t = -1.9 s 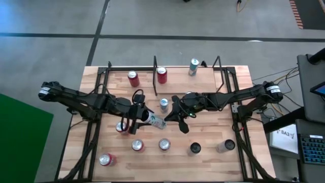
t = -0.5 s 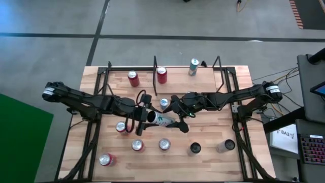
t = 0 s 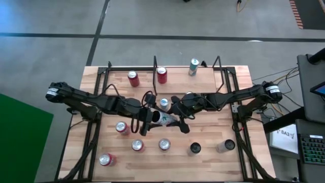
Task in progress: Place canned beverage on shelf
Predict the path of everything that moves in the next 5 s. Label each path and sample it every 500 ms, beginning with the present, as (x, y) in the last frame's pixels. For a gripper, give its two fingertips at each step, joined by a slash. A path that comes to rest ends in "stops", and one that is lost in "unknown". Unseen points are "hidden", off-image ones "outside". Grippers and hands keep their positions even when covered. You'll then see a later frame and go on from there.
white can with black lid: (165, 118) (169, 114) (172, 104) (172, 90) (176, 77) (183, 70) (183, 69) (185, 70) (188, 71) (192, 73) (195, 74)
robot's left gripper: (166, 113)/(163, 125) (161, 107)/(158, 120) (158, 104)/(156, 118) (158, 107)/(155, 121) (158, 105)/(156, 119) (155, 100)/(155, 114) stops
robot's right gripper: (166, 124)/(164, 115) (171, 119)/(169, 110) (173, 110)/(172, 101) (172, 97)/(172, 89) (174, 84)/(176, 76) (180, 75)/(186, 70) (179, 74)/(185, 69) (180, 75)/(185, 70) (184, 75)/(190, 71) (188, 76)/(193, 72) (193, 77)/(198, 73)

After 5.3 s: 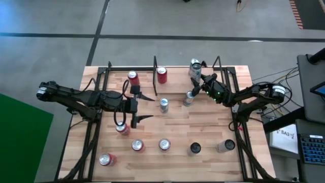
white can with black lid: (196, 74) (193, 78) (191, 82) (188, 86) (185, 90) (183, 90) stops
robot's left gripper: (155, 101)/(154, 115) (155, 101)/(154, 115) (160, 102)/(159, 115) (169, 96)/(171, 108) (174, 95)/(176, 107) (174, 90)/(177, 106) (180, 89)/(183, 103) (181, 91)/(183, 100) stops
robot's right gripper: (191, 77)/(197, 73) (189, 74)/(195, 70) (186, 79)/(189, 72) (182, 94)/(183, 85) (180, 97)/(181, 87) (179, 96)/(181, 87) (179, 96)/(181, 87) (179, 97)/(180, 87) (179, 98)/(181, 86) (178, 97)/(180, 85) (182, 93)/(183, 82)

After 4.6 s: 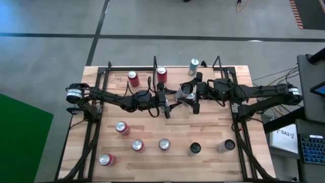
white can with black lid: (183, 93) (184, 93) (186, 88) (188, 84) (188, 77) (186, 75) (186, 77) (186, 81) (184, 82) stops
robot's left gripper: (180, 93)/(182, 102) (179, 92)/(182, 101) (179, 91)/(182, 102) (176, 90)/(179, 103) (168, 86)/(171, 100) (155, 85)/(158, 99) (149, 84)/(152, 98) stops
robot's right gripper: (179, 96)/(180, 84) (181, 93)/(183, 82) (180, 92)/(182, 83) (183, 85)/(185, 77) (184, 75)/(187, 67) (182, 71)/(184, 64) (184, 76)/(185, 70) (183, 79)/(185, 72) (183, 80)/(184, 73) (180, 80)/(182, 74) (180, 81)/(182, 73)

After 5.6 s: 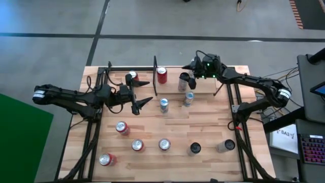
white can with black lid: (183, 82) (183, 82) (183, 82) (183, 82) (183, 81) (183, 78) (184, 77) (184, 76) stops
robot's right gripper: (179, 76)/(182, 68) (179, 77)/(179, 70) (183, 85)/(183, 84) (183, 85)/(183, 85) (186, 80)/(186, 80) (185, 81)/(185, 80) (185, 76)/(185, 76) (187, 77)/(187, 77) (185, 76)/(185, 76) stops

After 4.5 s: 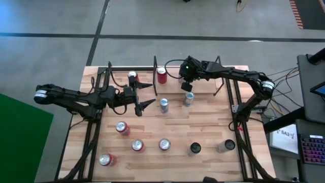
white can with black lid: (183, 75) (183, 74) (183, 72) (183, 70) (182, 68) (182, 68) stops
robot's right gripper: (184, 76)/(184, 76) (185, 76)/(185, 76) (185, 72)/(185, 72) (184, 70)/(184, 70) (184, 68)/(184, 68) (185, 69)/(185, 69) (184, 69)/(184, 69) (183, 68)/(183, 68) (182, 67)/(182, 67) (181, 69)/(181, 69) (182, 83)/(182, 82)

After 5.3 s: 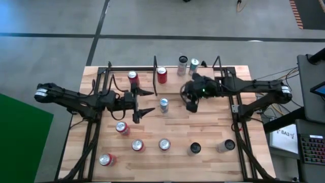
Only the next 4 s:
robot's left gripper: (154, 94)/(155, 108) (154, 98)/(155, 111) (157, 100)/(158, 113) (158, 107)/(159, 119) (128, 112)/(133, 123) (123, 115)/(127, 127) (123, 116)/(127, 127) (122, 117)/(127, 130) (119, 114)/(126, 126)
robot's right gripper: (181, 94)/(181, 94) (190, 113)/(190, 113) (204, 117)/(204, 117) (206, 123)/(206, 122) (205, 120)/(205, 120) stops

